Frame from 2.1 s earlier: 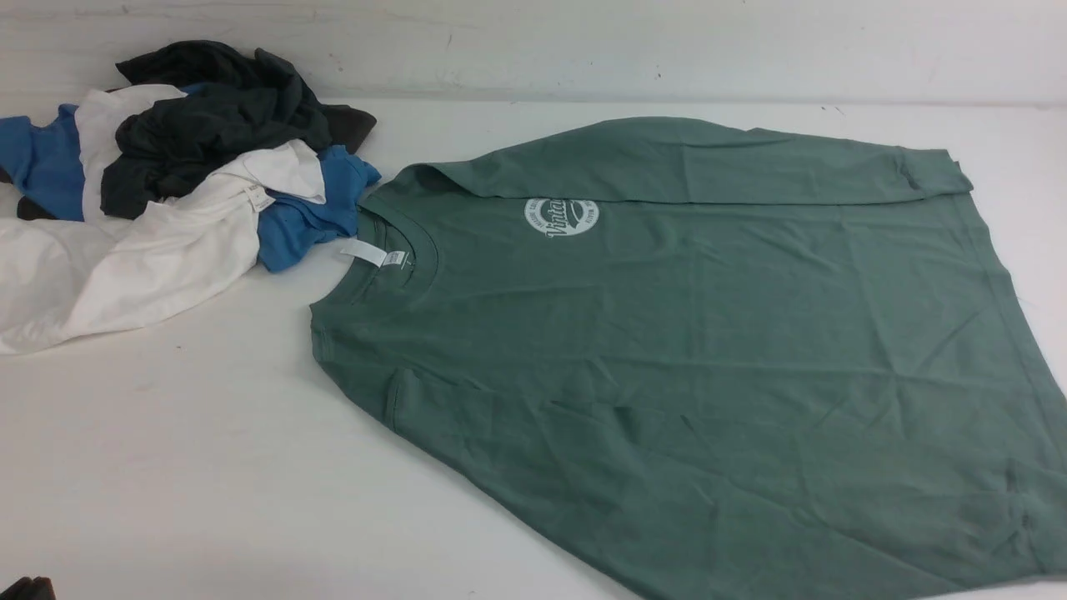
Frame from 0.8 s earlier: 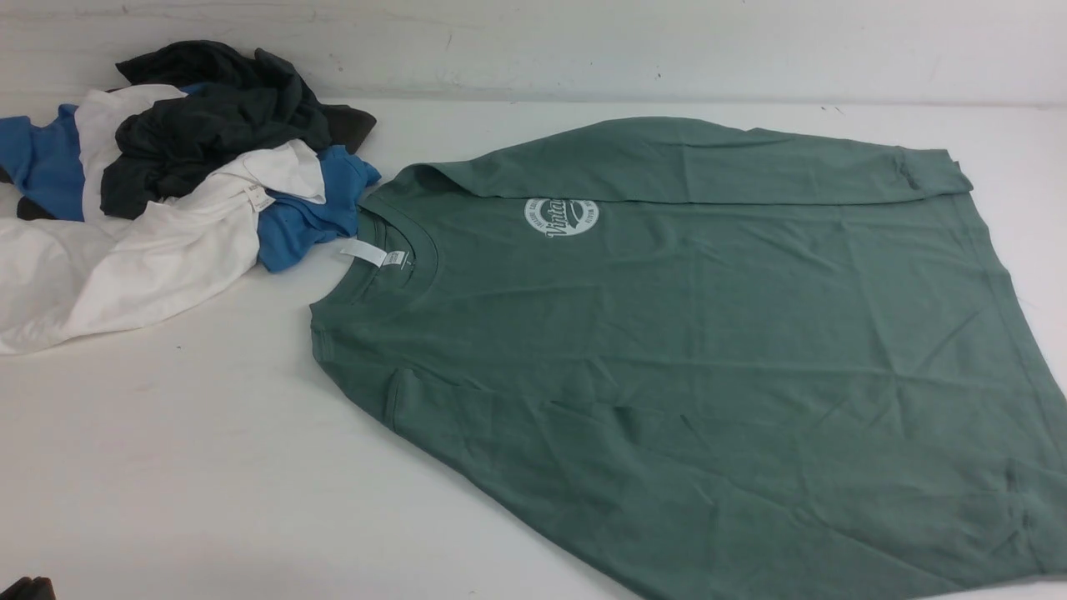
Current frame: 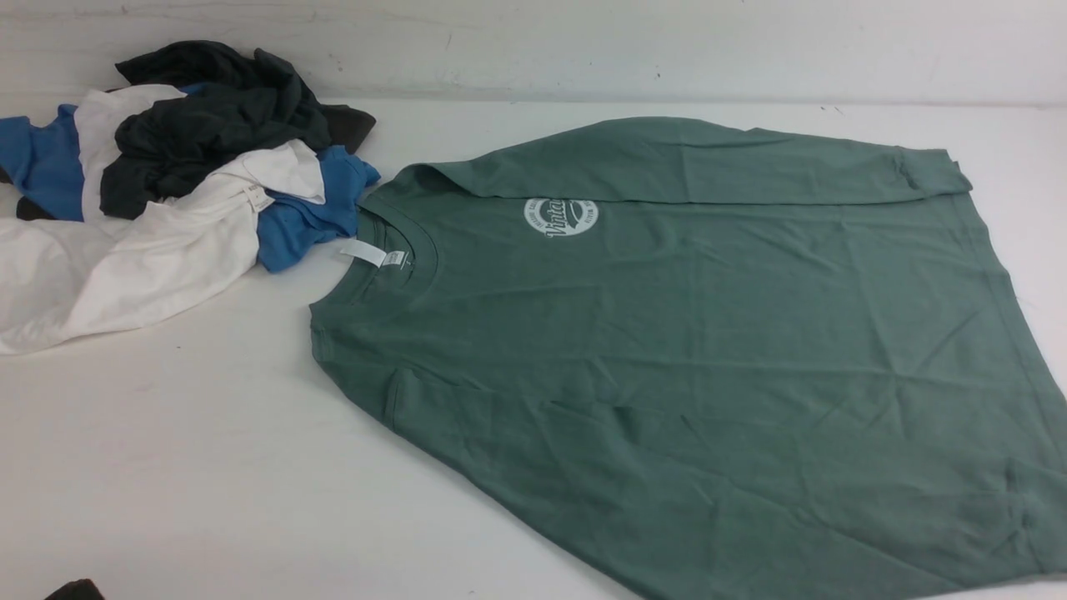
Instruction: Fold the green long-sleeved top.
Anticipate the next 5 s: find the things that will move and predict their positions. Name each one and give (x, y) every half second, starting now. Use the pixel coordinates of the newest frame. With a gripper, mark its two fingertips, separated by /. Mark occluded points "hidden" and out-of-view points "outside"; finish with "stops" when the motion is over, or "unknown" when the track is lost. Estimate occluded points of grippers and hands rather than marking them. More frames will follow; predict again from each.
green long-sleeved top: (727, 350) (727, 350) (727, 350) (727, 350) (727, 350) (727, 350) (727, 350) (725, 344) (719, 328) (717, 321) (717, 318)
robot's left gripper: outside (111, 564)/(111, 564) (103, 557)/(103, 557) (109, 562)/(109, 562) (116, 567)/(116, 567) (123, 573)/(123, 573) (127, 577)/(127, 576) (126, 576)/(127, 576) (126, 576)/(126, 576) (84, 524)/(84, 523) (192, 482)/(193, 482)
robot's right gripper: outside outside outside outside (1056, 491)/outside (1051, 513)/outside (1057, 493)/outside (1064, 502)/outside outside (1007, 199)/(1020, 199) (1026, 212)/outside

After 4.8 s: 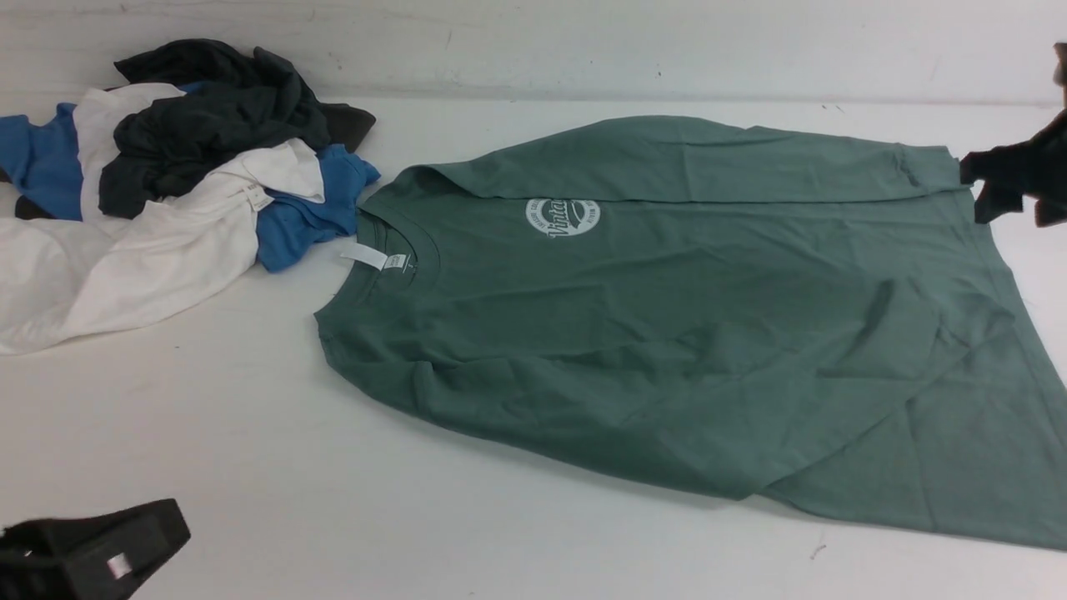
green long-sleeved top: (717, 318) (717, 318) (717, 318) (717, 318) (717, 318) (721, 321) (726, 341) (725, 380) (724, 420) (724, 443) (724, 443)
robot's left gripper: (166, 519)/(166, 519) (254, 403)/(263, 401) (273, 384)/(307, 378) (315, 372)/(346, 365) (321, 388)/(363, 379) (338, 377)/(370, 367) (334, 425)/(334, 425) (271, 533)/(276, 531) (239, 504)/(284, 497) (249, 472)/(293, 464) (254, 472)/(298, 463)
robot's right gripper: (987, 213)/(1040, 216) outside outside outside outside outside outside outside outside (1050, 258)/outside (968, 235)/(1002, 241)

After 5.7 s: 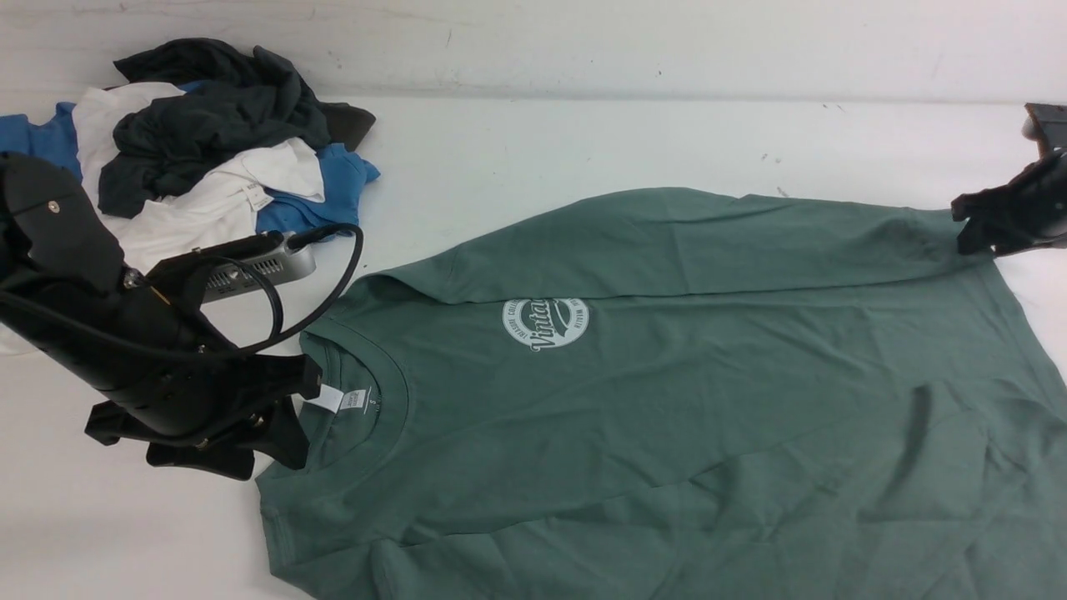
robot's left gripper: (257, 466)/(301, 457) (258, 464)/(302, 455) (260, 464)/(304, 454) (263, 448)/(306, 438) (264, 445)/(306, 435) (264, 445)/(307, 435) (264, 444)/(307, 435) (264, 446)/(307, 437) (262, 461)/(306, 452) (260, 476)/(303, 468) (260, 476)/(304, 468)
robot's right gripper: (964, 246)/(995, 247) (975, 251)/(987, 252) (968, 253)/(993, 253) (979, 252)/(982, 253) (1002, 213)/(1004, 213) (977, 240)/(983, 239) (973, 251)/(1005, 248) (960, 250)/(991, 246) (972, 250)/(995, 246) (969, 256)/(991, 251) (974, 261)/(977, 260)

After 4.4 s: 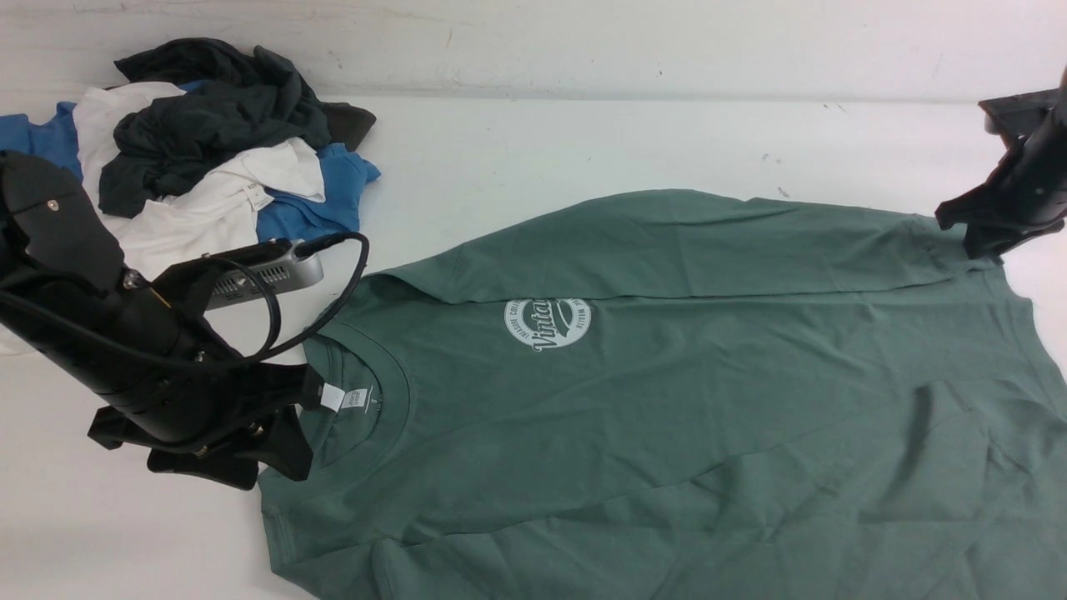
robot's left gripper: (260, 476)/(303, 468) (260, 476)/(304, 468) (260, 476)/(304, 468) (261, 471)/(304, 464) (269, 389)/(311, 382) (267, 408)/(310, 401) (254, 451)/(299, 444) (247, 566)/(294, 553) (300, 584)/(349, 578) (297, 594)/(346, 592) outside/(345, 598)
robot's right gripper: (971, 252)/(993, 248) (971, 261)/(981, 259) (984, 244)/(984, 244) (1046, 143)/(1047, 142) outside outside outside outside outside outside (1050, 465)/outside

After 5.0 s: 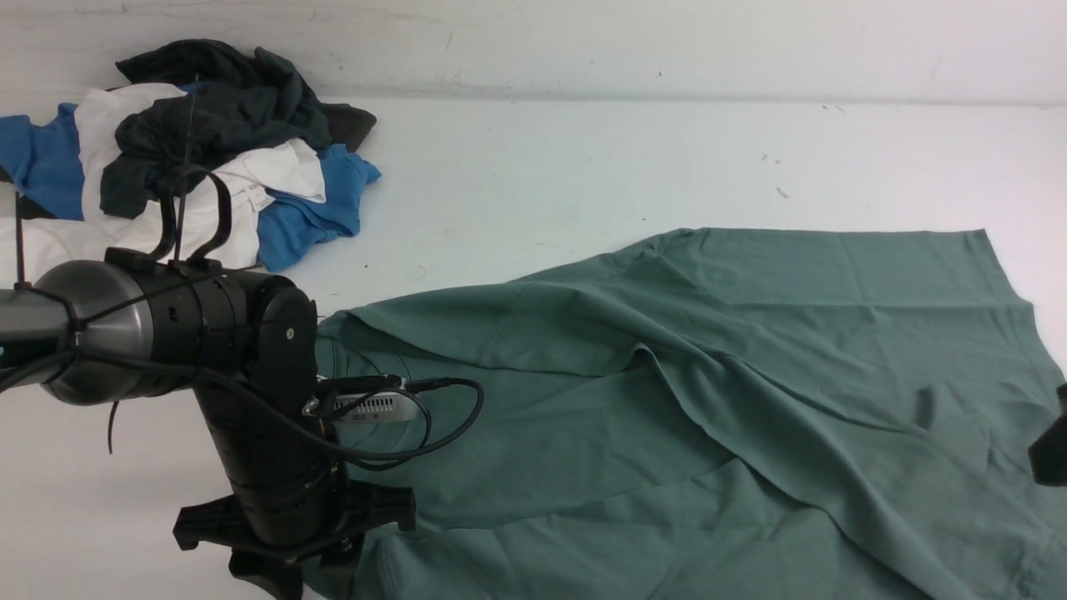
green long-sleeved top: (725, 462) (727, 460) (725, 453) (725, 453) (729, 453) (725, 443) (722, 410) (700, 369) (679, 328) (670, 312) (670, 312)
robot's left gripper: outside/(345, 598) (329, 587)/(332, 587) (300, 556)/(303, 556) (305, 555)/(308, 555) (307, 547)/(310, 547) (286, 527)/(289, 527) (324, 474)/(328, 474) (348, 296)/(351, 295) (373, 273)/(377, 271) (300, 213)/(337, 197) (301, 219)/(322, 210)
robot's right gripper: (1050, 465)/outside outside outside outside outside outside outside (1053, 187)/(1056, 187) (930, 198)/(936, 199) (931, 149)/(975, 149) (659, 216)/(685, 205)

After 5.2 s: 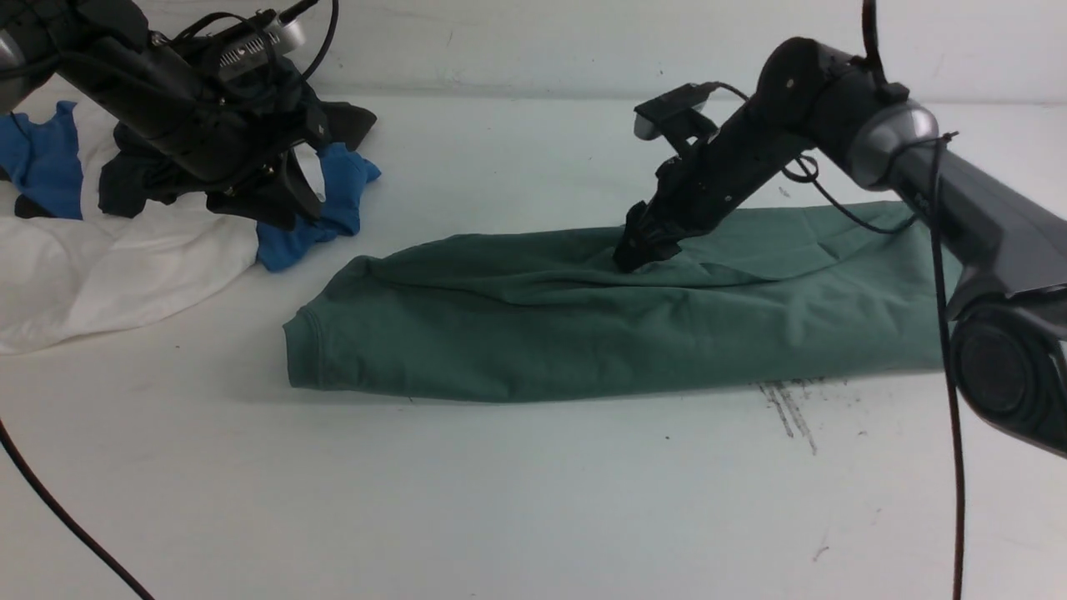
green long-sleeved top: (670, 312) (670, 312) (672, 297) (673, 288) stops
robot's right gripper: (618, 259)/(643, 242) (614, 269)/(622, 262) (622, 153)/(625, 150) (674, 150)/(700, 124) (876, 198)/(876, 198) (837, 266)/(837, 266) (848, 172)/(848, 172) (774, 246)/(774, 246) (841, 183)/(841, 183) (994, 253)/(1021, 257) (941, 289)/(994, 295)

